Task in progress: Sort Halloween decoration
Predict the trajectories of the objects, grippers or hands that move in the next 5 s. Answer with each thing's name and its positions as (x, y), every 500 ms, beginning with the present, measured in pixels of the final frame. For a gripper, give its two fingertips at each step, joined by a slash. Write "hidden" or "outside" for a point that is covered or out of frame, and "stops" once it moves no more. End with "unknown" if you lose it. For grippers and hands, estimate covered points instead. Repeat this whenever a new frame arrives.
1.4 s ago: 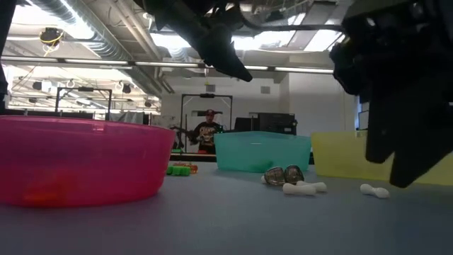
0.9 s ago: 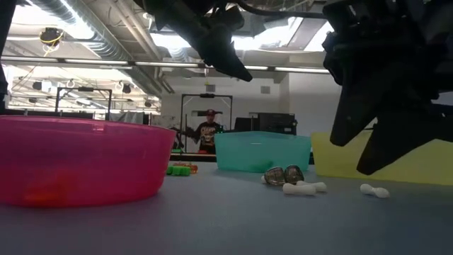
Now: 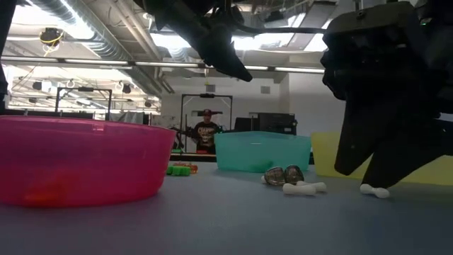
white toy bone: (374, 191) (374, 191) (374, 191) (375, 191) (376, 191) (377, 191) (378, 190) (378, 188) (373, 189) (366, 190) (365, 191)
robot's right gripper: (343, 166)/(367, 187) (355, 114)/(373, 131) (369, 148)/(385, 162) (354, 157)/(371, 157) (359, 184)/(375, 178) (361, 182)/(367, 179) (357, 180)/(359, 180) (358, 179)/(358, 179) (356, 175)/(356, 175) (359, 137)/(359, 137) (364, 137)/(365, 138)

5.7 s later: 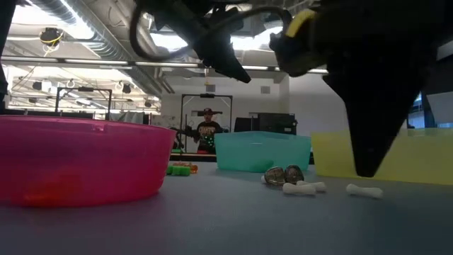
white toy bone: (365, 191) (365, 191) (365, 191) (364, 191) (364, 191) (369, 178) hidden hidden hidden hidden hidden
robot's left gripper: (248, 79)/(248, 78) (248, 79)/(248, 78) (248, 79)/(248, 78) (248, 79)/(248, 78) (248, 79)/(248, 79) (241, 85)/(241, 87) (244, 83)/(243, 84) (249, 76)/(247, 76) (252, 69)/(249, 69) (251, 69)/(250, 66) (215, 91)/(210, 86)
robot's right gripper: (361, 165)/(365, 162) (375, 194)/(377, 187) (372, 199)/(374, 191) (371, 197)/(371, 195) (373, 197)/(373, 196) (373, 168)/(373, 167) (414, 104)/(413, 105) outside outside outside outside

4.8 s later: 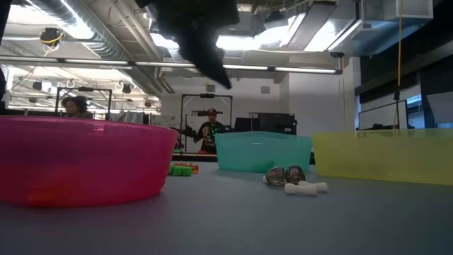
robot's left gripper: (228, 87)/(225, 83) (186, 97)/(177, 91) (146, 145)/(134, 146) (145, 158)/(133, 159) (146, 163)/(133, 163) (147, 162)/(135, 163) (145, 169)/(132, 171) (146, 170)/(134, 172) (144, 170)/(136, 171) (144, 170)/(137, 171) (162, 149)/(157, 149)

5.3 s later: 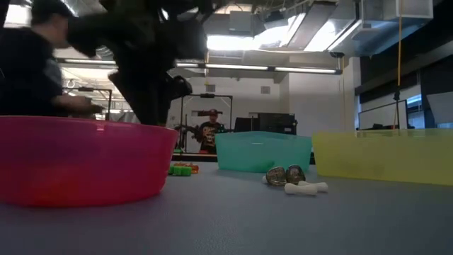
robot's left gripper: (160, 130)/(152, 127) (111, 116)/(95, 110) (108, 119)/(77, 110) (129, 123)/(90, 114) (168, 132)/(151, 130) (186, 135)/(176, 136) (181, 140)/(164, 142) (180, 150)/(162, 154) (175, 158)/(157, 162) (180, 157)/(164, 161) (175, 171)/(158, 175)

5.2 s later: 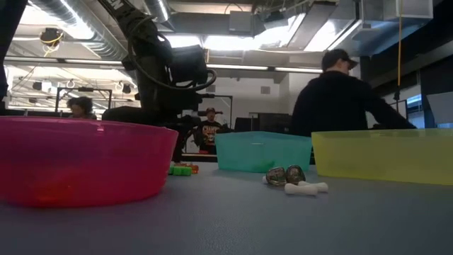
robot's left gripper: (174, 172)/(158, 175) (171, 173)/(159, 175) (171, 173)/(159, 175) (169, 173)/(161, 175) (168, 174)/(163, 175) (165, 174)/(165, 174) (178, 160)/(178, 160) (175, 147)/(175, 148) (175, 150)/(174, 151) (168, 150)/(165, 155) (163, 157)/(162, 159)

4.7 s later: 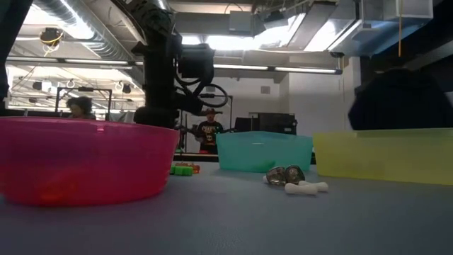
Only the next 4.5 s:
robot's left gripper: (165, 154)/(163, 157) (162, 158)/(162, 159) (163, 159)/(160, 158) (166, 159)/(155, 159) (172, 159)/(161, 161) (169, 167)/(157, 169) (166, 173)/(156, 174) (163, 174)/(157, 174) (167, 149)/(162, 150) (175, 144)/(169, 145)

